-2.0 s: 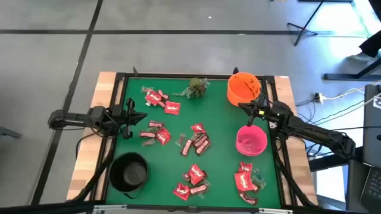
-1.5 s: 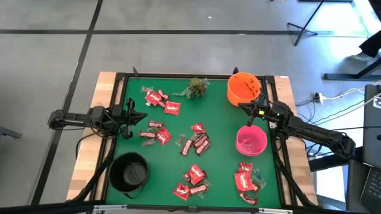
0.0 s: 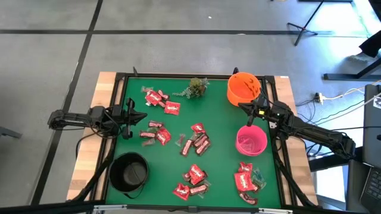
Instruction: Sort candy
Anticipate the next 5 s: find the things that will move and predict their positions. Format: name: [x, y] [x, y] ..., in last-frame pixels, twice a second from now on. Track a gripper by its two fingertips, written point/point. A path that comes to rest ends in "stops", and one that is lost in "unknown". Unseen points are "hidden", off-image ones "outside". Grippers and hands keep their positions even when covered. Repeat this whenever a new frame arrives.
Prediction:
robot's right gripper: [238, 104]/[238, 104] [238, 104]/[238, 104] [238, 104]/[238, 104] [238, 104]/[238, 104] [257, 91]/[257, 91] [256, 95]/[256, 95] [242, 103]/[242, 103] [228, 129]/[228, 129] [225, 148]/[225, 148] [224, 155]/[224, 155] [229, 162]/[228, 159]

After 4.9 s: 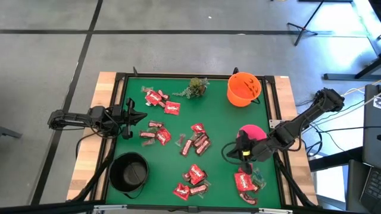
clear-wrapped chocolate bar: [254, 185] [254, 185] [254, 185] hidden [254, 187] [259, 191] stops
robot's right gripper: [227, 157]/[227, 156] [233, 169]/[233, 163] [237, 179]/[237, 174] [243, 186]/[242, 181] [241, 185]/[241, 180] [241, 185]/[241, 180] [242, 184]/[242, 179] [242, 183]/[242, 174] [243, 183]/[243, 173] [244, 185]/[244, 175] [243, 180]/[243, 178]

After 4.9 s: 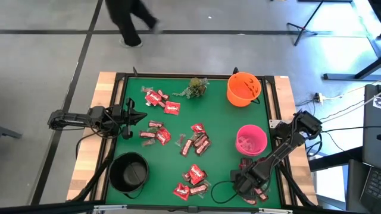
red candy packet: hidden hidden hidden hidden [213, 177] [208, 170] [204, 163] [204, 149] [213, 117] [226, 90] [235, 81]
robot's right gripper: [244, 181]/[244, 177] [239, 177]/[239, 177] [238, 177]/[238, 177] [227, 171]/[227, 171] [214, 171]/[214, 171] [205, 166]/[205, 166] [205, 159]/[205, 159] [205, 144]/[205, 144] [216, 111]/[216, 111] [232, 84]/[232, 84] [238, 77]/[238, 77]

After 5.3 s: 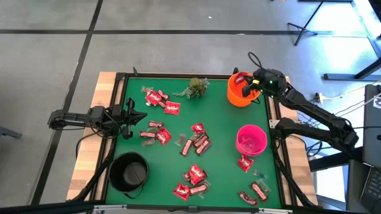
red candy packet: [240, 78] [246, 76] [238, 95] stops
robot's left gripper: [147, 115]/[147, 115] [147, 115]/[147, 115] [147, 115]/[147, 115] [147, 115]/[147, 115] [146, 114]/[146, 114] [143, 108]/[143, 108] [142, 106]/[142, 106] [142, 103]/[142, 103] [142, 99]/[142, 99] [143, 104]/[143, 104] [144, 107]/[144, 109]
robot's right gripper: [244, 76]/[244, 76] [249, 74]/[251, 73] [246, 74]/[251, 71] [247, 77]/[249, 72] [224, 100]/[226, 95] [223, 115]/[224, 108] [222, 122]/[223, 115] [220, 126]/[221, 118] [218, 127]/[219, 119] [220, 125]/[222, 117] [208, 141]/[209, 133]

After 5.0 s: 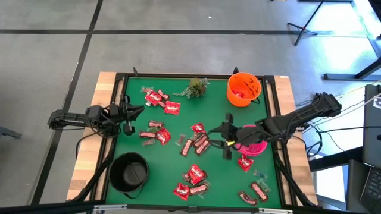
robot's right gripper: [208, 141]/[209, 133] [209, 146]/[210, 137] [208, 149]/[208, 140] [210, 150]/[210, 142] [219, 158]/[219, 149] [228, 181]/[228, 172] [242, 198]/[243, 190] [242, 203]/[244, 196] [248, 196]/[252, 189] stops

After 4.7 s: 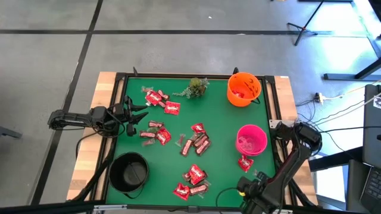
clear-wrapped chocolate bar: hidden hidden hidden hidden hidden hidden hidden hidden hidden [239, 181] [212, 161]
robot's left gripper: [147, 108]/[148, 113] [147, 107]/[148, 112] [147, 107]/[148, 112] [147, 107]/[148, 112] [145, 105]/[146, 110] [145, 105]/[146, 110] [145, 105]/[146, 110] [145, 105]/[146, 110] [145, 105]/[146, 110] [146, 111]/[146, 116] [144, 117]/[143, 122]
robot's right gripper: [249, 195]/[253, 189] [249, 196]/[253, 190] [252, 198]/[257, 192] [251, 197]/[255, 191] [247, 194]/[251, 188] [247, 192]/[252, 187] [247, 193]/[255, 185] [249, 193]/[256, 186] [248, 189]/[250, 188] [236, 180]/[238, 179] [210, 156]/[211, 154]

